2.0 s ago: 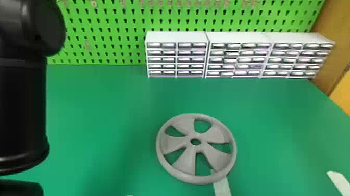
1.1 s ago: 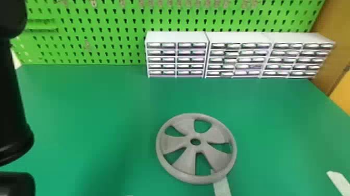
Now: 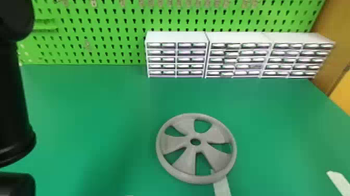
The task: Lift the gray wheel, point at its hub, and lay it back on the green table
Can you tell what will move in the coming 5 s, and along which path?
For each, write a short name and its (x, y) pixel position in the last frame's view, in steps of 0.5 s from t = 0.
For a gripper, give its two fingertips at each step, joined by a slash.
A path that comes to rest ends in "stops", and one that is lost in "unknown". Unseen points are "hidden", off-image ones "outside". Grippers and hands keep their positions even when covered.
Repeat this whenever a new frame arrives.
robot's left gripper: outside outside outside outside outside outside (52, 11)/(98, 10) (66, 47)/(106, 45) (70, 70)/(107, 67) (75, 88)/(112, 86) (80, 93)/(116, 90)
robot's right gripper: outside outside outside outside outside outside (275, 4)/(321, 3) (267, 43)/(306, 44) (263, 66)/(299, 67) (260, 83)/(295, 85) (258, 92)/(295, 95)

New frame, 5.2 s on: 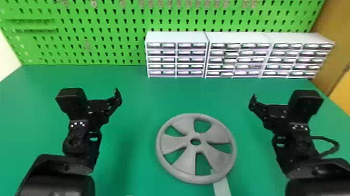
robot's left gripper: (81, 90)/(117, 89) (85, 90)/(120, 92) (83, 92)/(119, 94) (84, 92)/(119, 94) (85, 92)/(120, 94) (85, 92)/(120, 94) (86, 93)/(121, 95) (88, 93)/(123, 95) (89, 92)/(124, 94) (92, 93)/(127, 96) (94, 94)/(128, 96)

